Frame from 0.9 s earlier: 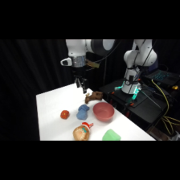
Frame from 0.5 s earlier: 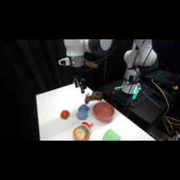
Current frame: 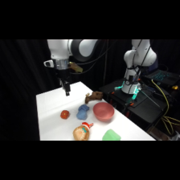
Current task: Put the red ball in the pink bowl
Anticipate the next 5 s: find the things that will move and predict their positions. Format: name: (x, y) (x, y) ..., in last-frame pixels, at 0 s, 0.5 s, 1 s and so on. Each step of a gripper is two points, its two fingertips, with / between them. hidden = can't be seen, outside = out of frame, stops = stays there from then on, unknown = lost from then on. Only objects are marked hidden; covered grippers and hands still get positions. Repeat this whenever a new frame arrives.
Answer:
red ball: (65, 114) (65, 114) (65, 114) (65, 114) (64, 110) (63, 105) (62, 101) (75, 95) (87, 94) (96, 97) (100, 102)
black two-finger gripper: (64, 89)/(68, 95) (60, 99)/(63, 105) (62, 105)/(65, 111) (64, 110)/(67, 115) (64, 107)/(66, 111) (63, 103)/(65, 106) (62, 99)/(64, 101) (75, 93)/(77, 95) (88, 92)/(90, 94) (97, 95)/(99, 96) (101, 100)/(103, 101)

